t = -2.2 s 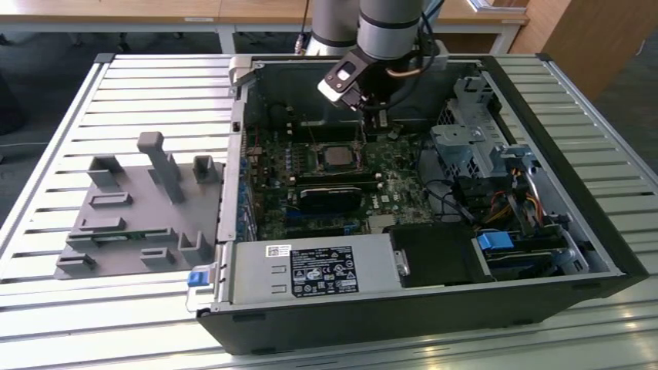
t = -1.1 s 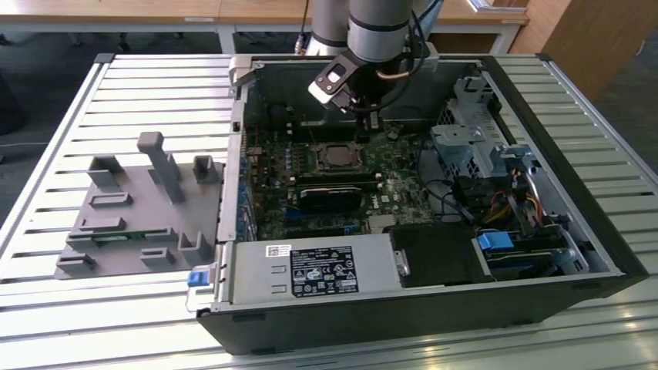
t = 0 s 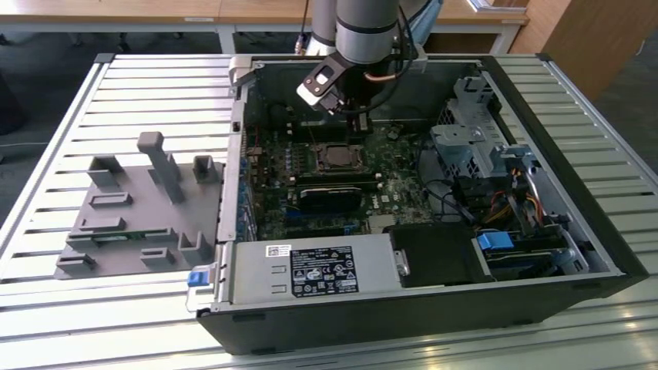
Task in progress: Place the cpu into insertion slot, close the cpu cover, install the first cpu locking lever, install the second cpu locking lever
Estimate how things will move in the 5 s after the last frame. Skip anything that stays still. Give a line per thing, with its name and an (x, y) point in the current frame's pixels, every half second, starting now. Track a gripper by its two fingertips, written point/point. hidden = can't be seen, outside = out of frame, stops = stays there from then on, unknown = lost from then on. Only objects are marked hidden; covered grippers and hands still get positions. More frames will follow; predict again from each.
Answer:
gripper: (358, 158)/(358, 158) (354, 158)/(354, 158) (349, 159)/(349, 159) (346, 159)/(346, 159) (345, 159)/(345, 159) (345, 157)/(345, 157) (345, 154)/(345, 154) (345, 151)/(345, 151) (345, 144)/(345, 144) (345, 137)/(345, 136) (345, 136)/(345, 136)

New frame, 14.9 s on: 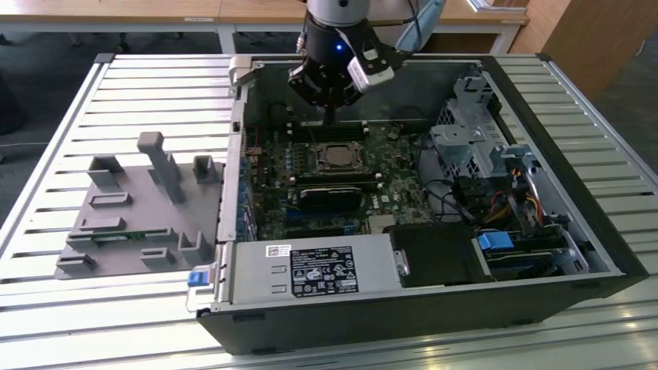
gripper: (331, 140)/(331, 140) (329, 142)/(329, 142) (329, 142)/(328, 142) (329, 142)/(328, 142) (329, 142)/(328, 142) (328, 142)/(328, 142) (322, 143)/(322, 143) (317, 144)/(317, 145) (312, 146)/(312, 147) stops

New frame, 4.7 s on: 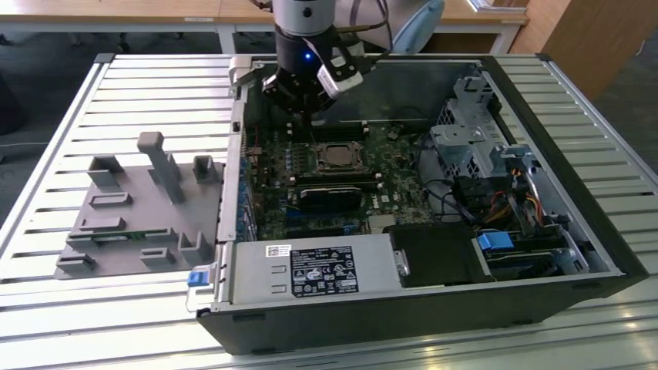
thin metal CPU locking lever: (311, 134) (311, 134) (311, 134) (311, 134) (311, 134) (311, 134) (312, 133) (313, 133) (316, 133) (322, 134) (328, 135)
gripper: (309, 146)/(309, 146) (307, 146)/(307, 146) (306, 146)/(305, 146) (304, 144)/(304, 144) (303, 144)/(302, 144) (302, 143)/(301, 143) (301, 142)/(301, 142) (304, 141)/(304, 141) (312, 140)/(312, 141) (323, 139)/(323, 139) (335, 138)/(335, 138)

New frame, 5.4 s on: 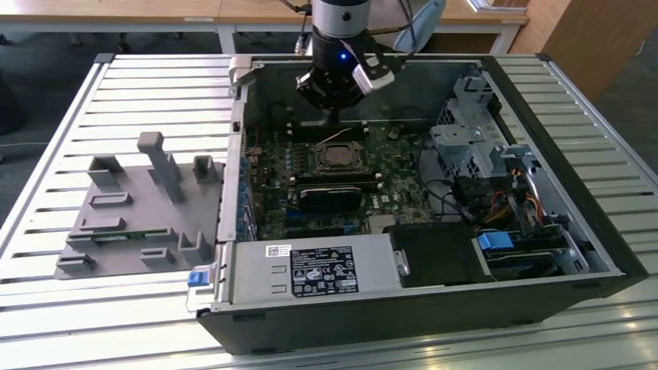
gripper: (336, 137)/(336, 137) (337, 138)/(336, 138) (338, 141)/(338, 141) (340, 142)/(339, 142) (341, 143)/(341, 143) (343, 144)/(343, 144) (345, 144)/(345, 144) (346, 145)/(346, 145) stops

